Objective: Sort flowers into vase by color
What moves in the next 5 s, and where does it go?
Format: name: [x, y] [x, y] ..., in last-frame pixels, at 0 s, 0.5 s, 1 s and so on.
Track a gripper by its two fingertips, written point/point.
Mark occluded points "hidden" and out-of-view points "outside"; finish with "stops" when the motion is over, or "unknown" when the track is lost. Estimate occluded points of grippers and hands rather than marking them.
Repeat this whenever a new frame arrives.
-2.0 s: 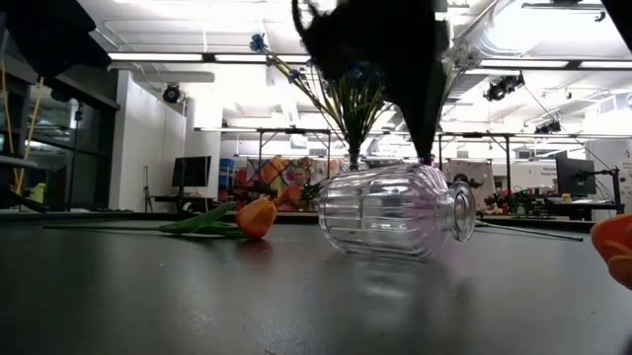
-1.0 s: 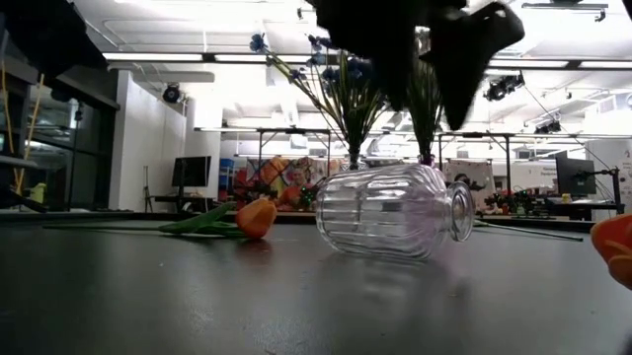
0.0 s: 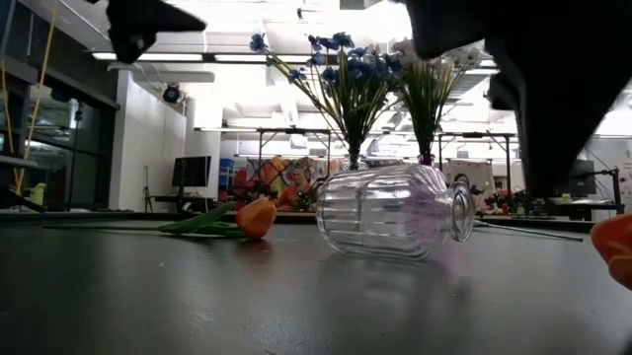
clear ribbed glass vase: [390, 211] [386, 211] [383, 210] [343, 210] [297, 210] [262, 210] [245, 210] [265, 210] [271, 209] [259, 208] [247, 207]
orange tulip: [188, 222] [188, 222] [188, 222] [188, 222] [158, 221] [138, 221] stops
left gripper: [128, 63]/[205, 26] [208, 105]/[289, 76] [287, 148]/[373, 126] [291, 189]/[355, 178] [226, 211]/[263, 203] [191, 200]/[228, 190] [183, 174]/[214, 164] [227, 176]/[254, 169] [240, 186]/[268, 181] [216, 193]/[244, 186] [193, 199]/[219, 191]
right gripper: [536, 200]/[553, 193] [502, 203]/[516, 203] [468, 206]/[479, 213] [448, 209]/[458, 218] [436, 193]/[444, 200] [448, 120]/[463, 140] [397, 142]/[410, 166] [358, 199]/[371, 220] [361, 196]/[375, 215] [371, 170]/[382, 183] [381, 144]/[390, 152]

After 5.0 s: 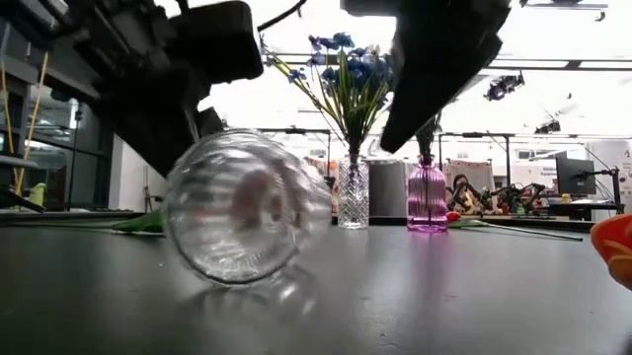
clear ribbed glass vase: [247, 207] [338, 208] [428, 210] [476, 211] [481, 211] [483, 211] [494, 210] [480, 180] [182, 81] [71, 116] [34, 140]
orange tulip: [614, 249] [614, 249] [614, 249] [614, 249] [614, 249] [614, 249] [614, 249] [630, 235] hidden hidden hidden
left gripper: [193, 199]/[219, 191] [259, 202]/[280, 190] [325, 205]/[340, 188] [273, 157]/[282, 146] [194, 131]/[214, 121] [161, 129]/[188, 110] [166, 121]/[193, 101] outside outside outside outside
right gripper: [381, 144]/[390, 152] [475, 106]/[490, 128] [568, 69]/[590, 103] [530, 26]/[617, 81] [371, 27]/[489, 110] [380, 97]/[530, 153] [376, 226]/[553, 227] [363, 185]/[434, 177] [138, 34]/[202, 79] [27, 67]/[67, 83] [5, 86]/[39, 96]

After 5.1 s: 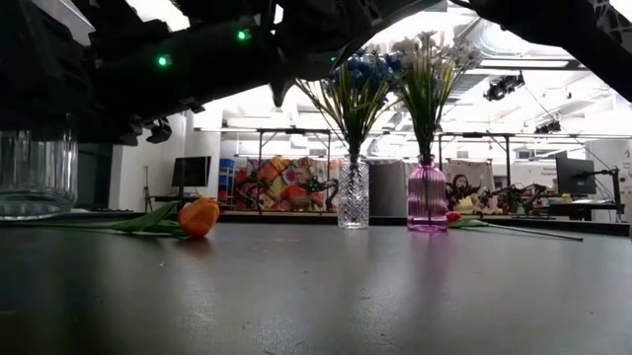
clear ribbed glass vase: [30, 144] [32, 170] stops
right gripper: [5, 89]/[39, 99] [5, 116]/[39, 126] [2, 97]/[35, 110] [54, 94]/[77, 118] [276, 121]/[304, 122] outside outside outside outside outside outside

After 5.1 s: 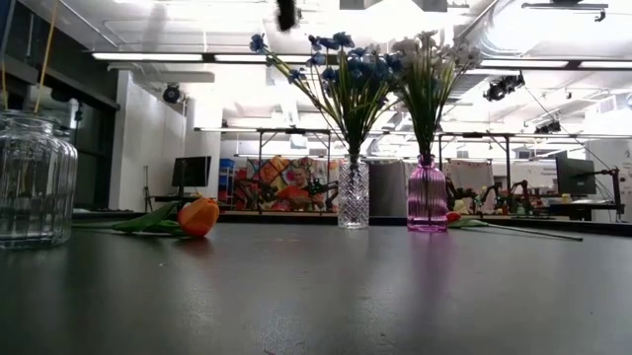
orange tulip: hidden hidden [60, 50] [65, 57] [70, 66] [73, 73] stops
left gripper: outside outside outside outside outside outside outside outside [144, 166]/[150, 162] [133, 203]/[142, 200] [133, 231]/[145, 226]
right gripper: outside outside outside outside outside [203, 13]/[215, 8] [329, 67]/[338, 71] [382, 67]/[391, 71] [434, 66]/[444, 70] [421, 64]/[430, 69] [414, 64]/[423, 69]

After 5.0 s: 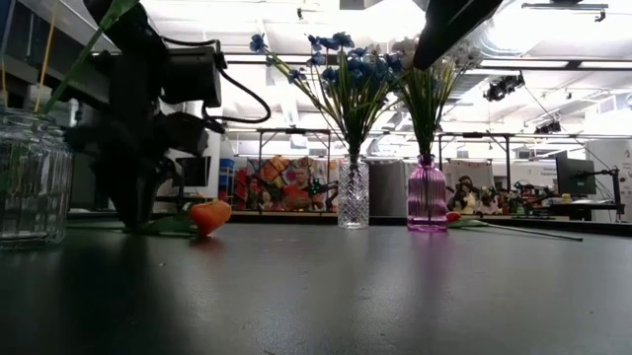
orange tulip: [148, 222] [154, 221] [160, 220] [164, 219] hidden hidden hidden [77, 47] [56, 56] [37, 65] [28, 73]
left gripper: [133, 231]/[145, 226] [138, 231]/[148, 227] [143, 231]/[151, 227] [146, 231]/[153, 228] outside outside outside outside outside outside outside
right gripper: [414, 64]/[423, 69] [411, 64]/[420, 69] [408, 64]/[417, 69] [404, 57]/[413, 68] [397, 39]/[405, 65] [390, 20]/[397, 62] [369, 30]/[385, 69] [371, 27]/[389, 70] [368, 26]/[389, 70] [367, 26]/[389, 71] [368, 18]/[387, 64]

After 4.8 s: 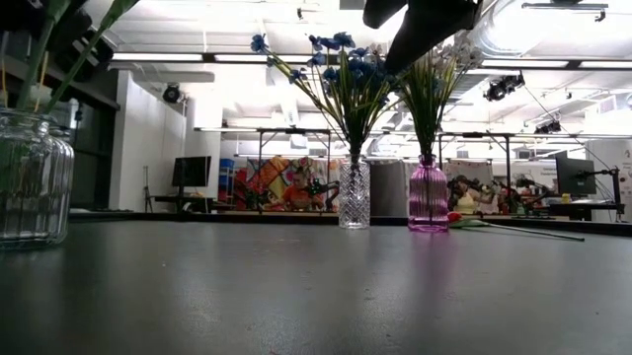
orange tulip: [32, 71] [22, 77] [61, 73] [69, 73] stops
right gripper: [368, 27]/[389, 73] [366, 6]/[385, 50] [395, 69]/[425, 79] [448, 131]/[484, 130] [514, 171]/[550, 173] [491, 204]/[520, 209] [485, 208]/[512, 214] [526, 216]/[551, 219] [542, 215]/[567, 217] [500, 218]/[511, 219] [479, 223]/[484, 223]

